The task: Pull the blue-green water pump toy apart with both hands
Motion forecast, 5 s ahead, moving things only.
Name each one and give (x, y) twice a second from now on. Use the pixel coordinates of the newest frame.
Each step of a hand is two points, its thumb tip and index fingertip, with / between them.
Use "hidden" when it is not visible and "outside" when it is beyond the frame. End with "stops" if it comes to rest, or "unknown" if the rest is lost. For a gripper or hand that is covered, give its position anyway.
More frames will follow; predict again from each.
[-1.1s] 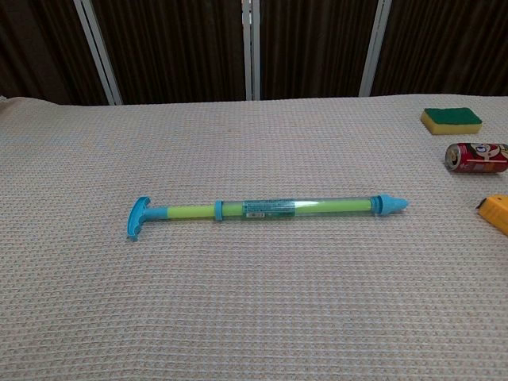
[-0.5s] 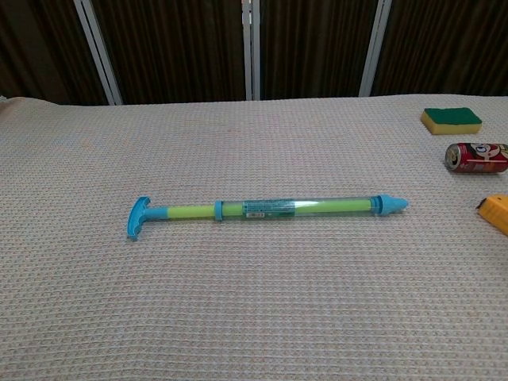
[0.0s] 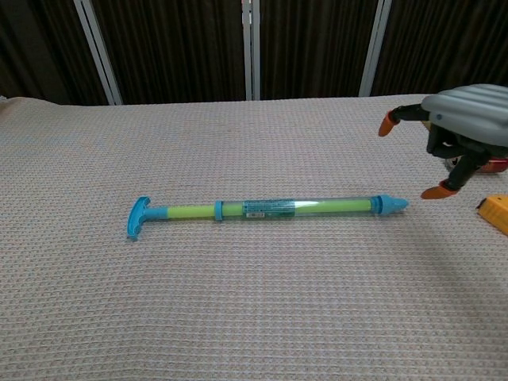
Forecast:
blue-green water pump toy: (268, 209) (268, 209) (268, 209) (268, 210) (268, 212) (269, 212) (268, 211) (266, 211) (272, 200) (277, 182) (276, 172)
left robot hand: outside outside outside outside (63, 205)/(94, 154) (136, 217)/(157, 188) (157, 218)/(172, 201) (156, 220)/(166, 207) (150, 211)/(157, 198) (134, 196)/(139, 185) (102, 192)/(106, 180)
right robot hand: (422, 195)/(380, 135) (354, 215)/(331, 178) (345, 217)/(331, 192) (346, 217)/(340, 200) (346, 220)/(341, 203) (347, 220)/(341, 203) (345, 218)/(339, 202) (343, 217)/(338, 202) (353, 205)/(348, 189) (373, 186)/(368, 169) (413, 171)/(407, 154)

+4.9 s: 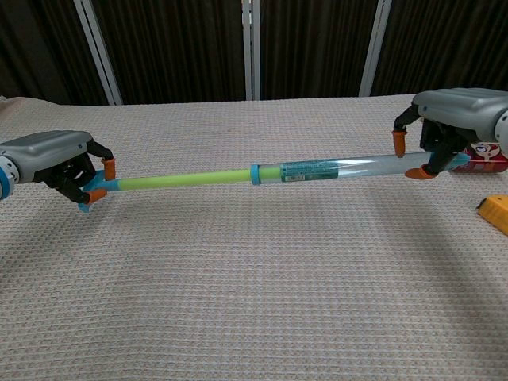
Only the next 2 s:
blue-green water pump toy: (275, 173) (283, 169) (287, 171) (267, 193) (263, 198)
left robot hand: (106, 191)/(110, 179) (87, 195)/(90, 184) (84, 199)/(87, 188) (79, 213)/(102, 149) (19, 177)/(35, 80)
right robot hand: (406, 173)/(400, 156) (441, 162)/(436, 145) (452, 165)/(447, 148) (462, 177)/(432, 111) outside

